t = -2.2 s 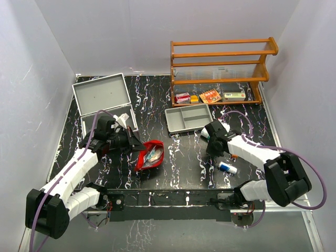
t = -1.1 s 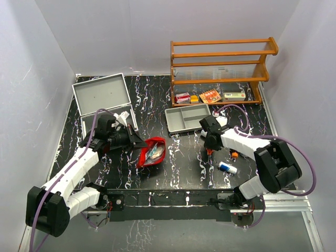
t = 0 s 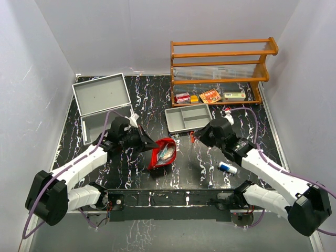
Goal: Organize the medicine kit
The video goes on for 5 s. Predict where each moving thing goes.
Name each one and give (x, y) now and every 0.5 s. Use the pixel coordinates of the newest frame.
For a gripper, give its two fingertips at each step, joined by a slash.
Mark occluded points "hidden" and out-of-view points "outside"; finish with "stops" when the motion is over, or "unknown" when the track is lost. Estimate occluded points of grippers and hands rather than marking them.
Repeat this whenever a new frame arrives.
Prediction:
red first aid pouch: (163, 153) (165, 150) (166, 147) (166, 147) (165, 150) (163, 152) (163, 155) (164, 158) (165, 160) (167, 159) (168, 155)
robot's left gripper: (159, 146)/(159, 146) (161, 141)/(161, 141) (161, 138)/(161, 138) (161, 138)/(161, 138) (160, 140)/(160, 140) (158, 145)/(158, 145) (159, 149)/(159, 149) (161, 150)/(161, 150) (162, 151)/(162, 151) (158, 158)/(163, 154) (153, 159)/(159, 159)
robot's right gripper: (195, 134)/(195, 134) (173, 132)/(173, 132) (166, 133)/(166, 133) (167, 132)/(167, 133) (171, 131)/(174, 133) (191, 144)/(200, 147) (186, 161)/(199, 160) (172, 157)/(181, 154) (175, 147)/(177, 147) (176, 145)/(176, 145) (182, 143)/(182, 143)

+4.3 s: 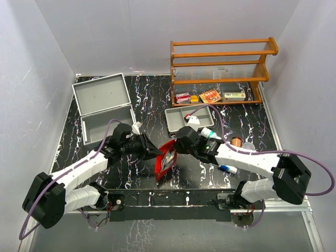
red first aid pouch: (166, 160) (168, 157) (169, 153) (170, 153) (169, 153) (168, 153) (167, 154) stops
robot's left gripper: (161, 154)/(162, 153) (155, 158)/(162, 156) (153, 157)/(158, 158) (157, 157)/(161, 159) (157, 158)/(158, 158) (157, 160)/(157, 160) (157, 162)/(157, 162) stops
robot's right gripper: (174, 145)/(174, 145) (178, 144)/(178, 144) (183, 142)/(183, 142) (182, 142)/(182, 142) (181, 142)/(184, 144) (177, 137)/(182, 138) (174, 132)/(181, 131) (171, 134)/(177, 132) (173, 135)/(177, 135) (178, 133)/(181, 133) (177, 134)/(185, 132)

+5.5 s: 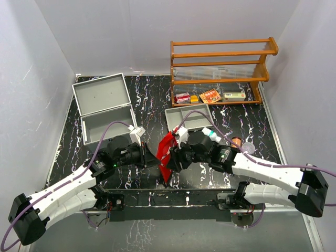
robot's right gripper: (166, 165)/(171, 160) (160, 166)/(163, 162) (161, 164)/(161, 164) (160, 163)/(160, 163) (161, 162)/(161, 162) (163, 159)/(163, 159) (166, 153)/(166, 153) (164, 154)/(164, 154) (165, 154)/(165, 154) (177, 145)/(177, 145) (169, 151)/(169, 151)

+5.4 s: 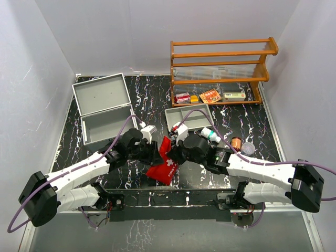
red first aid pouch: (164, 163) (165, 162) (164, 164) (162, 160) (159, 162) (161, 159) (135, 137) (108, 125) (105, 124) (116, 123) (126, 122)
robot's left gripper: (160, 160)/(163, 161) (163, 161)/(163, 161) (162, 165)/(162, 165) (160, 161)/(160, 161) (155, 164)/(155, 164) (142, 137)/(150, 151) (97, 102)/(117, 106) (95, 106)/(116, 107) (105, 110)/(126, 111) (92, 112)/(111, 107) (76, 138)/(91, 128)
robot's right gripper: (167, 154)/(167, 154) (173, 145)/(173, 145) (173, 144)/(180, 140) (172, 150)/(182, 135) (172, 167)/(174, 156) (171, 162)/(171, 162) (143, 141)/(143, 141) (114, 126)/(114, 126) (111, 127)/(111, 127) (123, 126)/(123, 126) (128, 125)/(128, 125)

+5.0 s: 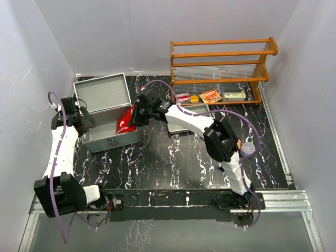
red first aid pouch: (127, 122) (132, 122) (137, 121) (125, 125) (130, 128) stops
grey metal case with lid: (107, 113) (114, 113) (122, 112) (125, 112) stops
robot's left gripper: (77, 138)/(92, 128) (82, 138)/(95, 128) (101, 135)/(108, 130) (106, 135)/(113, 130) (101, 135)/(110, 129) (92, 131)/(104, 125) (106, 126)/(118, 124) (110, 127)/(122, 126) stops
robot's right gripper: (129, 125)/(129, 125) (139, 126)/(139, 126) (139, 125)/(139, 125) (128, 126)/(130, 126) (136, 117)/(145, 117) (174, 111)/(186, 111) (206, 133)/(222, 136) (212, 129)/(222, 139) (212, 128)/(216, 141) (213, 133)/(216, 141) (212, 134)/(216, 141)

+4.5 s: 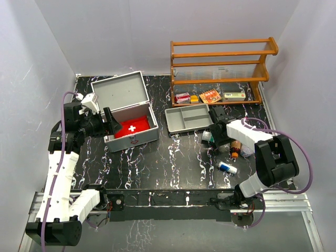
white bottle with green label: (212, 137) (213, 137) (209, 119) (195, 110) (192, 113) stops
brown bottle with orange cap: (236, 147) (236, 147) (236, 147) (236, 147) (236, 147) (236, 147) (236, 147) (236, 147) (236, 147) (231, 143) (225, 136)
robot's left gripper: (109, 129)/(121, 127) (109, 129)/(122, 127) (110, 129)/(122, 127) (110, 126)/(122, 124) (110, 127)/(122, 124) (112, 127)/(124, 125) (123, 130)/(133, 132) stops
robot's right gripper: (213, 133)/(216, 141) (212, 134)/(216, 141) (209, 114)/(213, 121) (195, 105)/(200, 111) (192, 107)/(198, 114) (191, 103)/(199, 112) (210, 126)/(224, 134) (229, 137)/(244, 147) (228, 142)/(239, 148) (228, 146)/(234, 149) (222, 140)/(228, 142)

